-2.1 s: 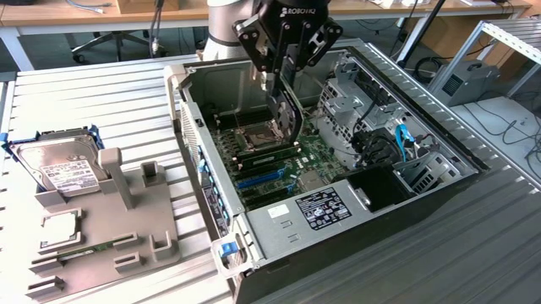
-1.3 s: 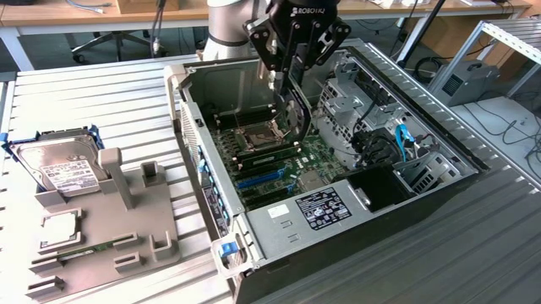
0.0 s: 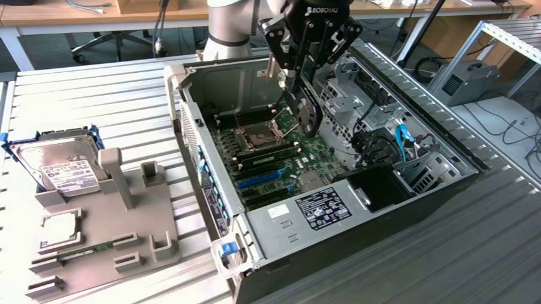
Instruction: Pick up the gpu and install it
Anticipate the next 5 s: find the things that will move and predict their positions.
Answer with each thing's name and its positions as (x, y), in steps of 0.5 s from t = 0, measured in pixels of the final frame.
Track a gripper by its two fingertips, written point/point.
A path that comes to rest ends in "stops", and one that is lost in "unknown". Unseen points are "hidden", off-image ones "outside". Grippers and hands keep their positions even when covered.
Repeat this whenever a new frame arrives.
black graphics card with fan: (299, 97) (303, 96) (307, 95) (310, 95) (312, 95) (315, 95) (316, 95) (314, 97) (311, 100) (309, 101) (307, 102)
gripper: (304, 87)/(294, 89) (307, 87)/(297, 88) (311, 86)/(301, 87) (314, 85)/(305, 87) (318, 85)/(308, 86) (320, 84)/(310, 86) (320, 86)/(310, 87) (318, 88)/(308, 89) (316, 90)/(306, 92) (314, 92)/(304, 94) (311, 94)/(302, 95)

